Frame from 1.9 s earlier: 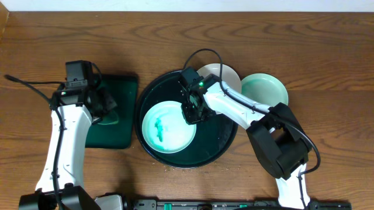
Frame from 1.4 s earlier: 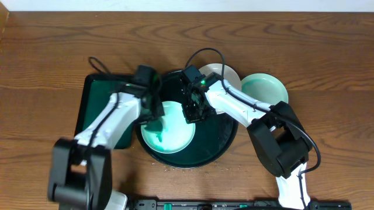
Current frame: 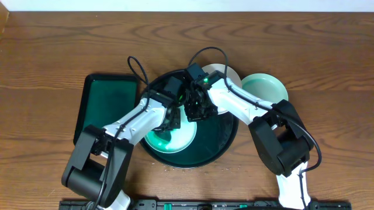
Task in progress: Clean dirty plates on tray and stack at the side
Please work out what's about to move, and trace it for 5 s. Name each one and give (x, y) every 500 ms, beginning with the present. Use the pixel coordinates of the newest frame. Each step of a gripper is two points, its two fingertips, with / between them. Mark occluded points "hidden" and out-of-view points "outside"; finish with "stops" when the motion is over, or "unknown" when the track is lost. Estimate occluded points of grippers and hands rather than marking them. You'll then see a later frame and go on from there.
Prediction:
mint green plate: (170, 127) (169, 126) (169, 124) (168, 124) (168, 124) (171, 114) hidden (178, 93) (172, 116) (173, 126) (173, 126)
green sponge: (165, 132) (164, 129) (163, 126) (148, 115) (123, 100) (93, 104) stops
robot's left gripper: (166, 124)/(168, 124) (162, 117)/(164, 116) (164, 118)/(166, 117) (166, 120)/(168, 120) (138, 93)/(139, 92) (87, 97)/(89, 96) stops
robot's right gripper: (194, 119)/(194, 119) (193, 119)/(193, 119) (193, 119)/(193, 119) (193, 120)/(193, 120) (193, 120)/(193, 120) (193, 98)/(193, 98) (192, 82)/(192, 82) (188, 83)/(188, 83) (190, 106)/(190, 106) (175, 109)/(189, 97) (177, 108)/(185, 97)

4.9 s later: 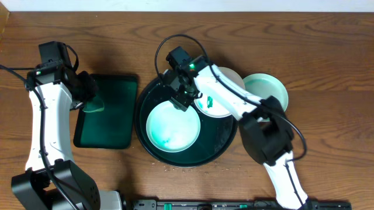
mint green plate: (173, 126) (173, 126) (170, 128) (167, 129) (166, 128) (163, 124) (164, 118) stops
green sponge: (93, 103) (93, 103) (93, 103) (93, 103) (93, 103) (93, 103) (97, 107) (140, 117) (149, 121) (160, 121) (157, 124)
robot's left gripper: (87, 95)/(89, 94) (87, 95)/(89, 94) (87, 96)/(89, 95) (87, 95)/(89, 94) (87, 95)/(89, 94) (87, 95)/(89, 94) (89, 99)/(90, 98) (141, 108)/(143, 108) (144, 116)/(146, 116) (162, 114)/(163, 114) (155, 118)/(157, 118)
robot's right gripper: (177, 107)/(186, 95) (180, 103)/(180, 102) (177, 98)/(182, 95) (181, 110)/(182, 108) (177, 113)/(179, 109) (178, 107)/(178, 107) (187, 105)/(187, 105) (187, 107)/(187, 107) stops

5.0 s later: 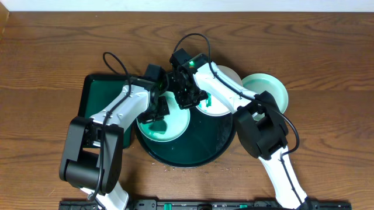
mint green plate: (164, 116) (163, 115) (163, 115) (162, 116) (165, 107) (169, 95) (194, 85) (249, 80) (269, 83) (263, 92) (261, 96)
green sponge: (157, 124) (149, 121) (155, 117) (108, 103) (98, 100) stops
robot's left gripper: (155, 118)/(157, 118) (147, 114)/(149, 113) (156, 110)/(158, 110) (94, 90)/(95, 89) stops
robot's right gripper: (186, 108)/(186, 108) (186, 108)/(186, 108) (186, 108)/(186, 108) (187, 114)/(187, 114) (198, 80)/(198, 80) (187, 74)/(187, 74) (195, 81)/(195, 81) (304, 65)/(304, 65) (287, 99)/(287, 99) (255, 71)/(269, 71) (231, 86)/(235, 85)

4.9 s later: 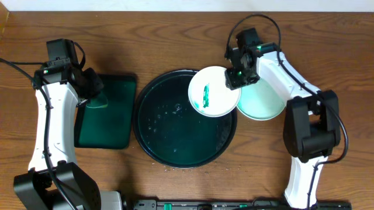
white plate: (214, 92) (194, 103) (181, 111) (180, 113) (180, 113) (180, 113) (178, 113) stops
green sponge: (96, 99) (100, 99) (121, 100) (156, 111) (171, 122) (174, 119) (164, 116) (165, 113) (174, 118) (167, 117) (140, 103)
robot's left gripper: (91, 91)/(93, 90) (91, 91)/(93, 90) (114, 88)/(116, 87) (167, 108)/(168, 108) (168, 115)/(170, 114) (182, 118)/(183, 118) (161, 110)/(162, 110) (183, 113)/(184, 113) (165, 112)/(167, 112) (165, 105)/(167, 105) (132, 93)/(134, 92)
robot's right gripper: (227, 85)/(236, 82) (222, 80)/(222, 80) (204, 103)/(204, 103) (203, 105)/(203, 105) stops

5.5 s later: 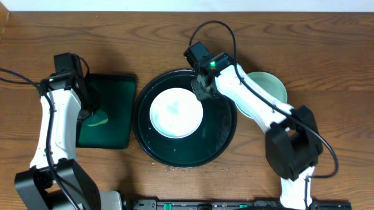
white plate: (176, 113) (176, 113) (176, 113) (183, 92) (189, 75) (191, 71) (193, 82) (239, 79) (267, 83) (260, 95) (260, 95)
green sponge: (97, 117) (98, 117) (98, 117) (98, 121) (99, 125) (100, 127) (103, 130) stops
robot's left gripper: (90, 109)/(91, 108) (90, 111)/(91, 110) (90, 111)/(91, 110) (91, 114)/(93, 113) (94, 119)/(96, 118) (95, 120)/(97, 119) (88, 125)/(104, 115) stops
robot's right gripper: (208, 90)/(208, 90) (200, 96)/(210, 94) (198, 107)/(199, 107) (203, 93)/(203, 93) (202, 68)/(202, 68) (199, 66)/(199, 66) (207, 72)/(207, 72) (271, 55)/(271, 55) (292, 95)/(292, 95) (277, 89)/(304, 96) (299, 83)/(338, 87)

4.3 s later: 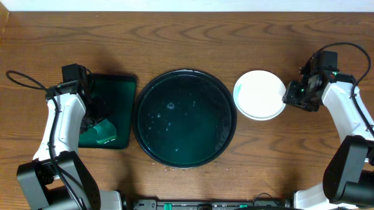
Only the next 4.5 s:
green sponge: (104, 131) (104, 131) (104, 131) (104, 131) (104, 131) (104, 131) (103, 127) (101, 123) stops
robot's left gripper: (87, 126)/(105, 115) (87, 126)/(105, 115) (87, 126)/(105, 115) (87, 126)/(105, 115) (87, 126)/(105, 115) (88, 124)/(105, 113) (91, 110)/(113, 106) (98, 123)/(120, 120) stops
robot's right gripper: (284, 98)/(295, 102) (284, 78)/(318, 84) (307, 92)/(352, 90) (274, 119)/(308, 115) stops

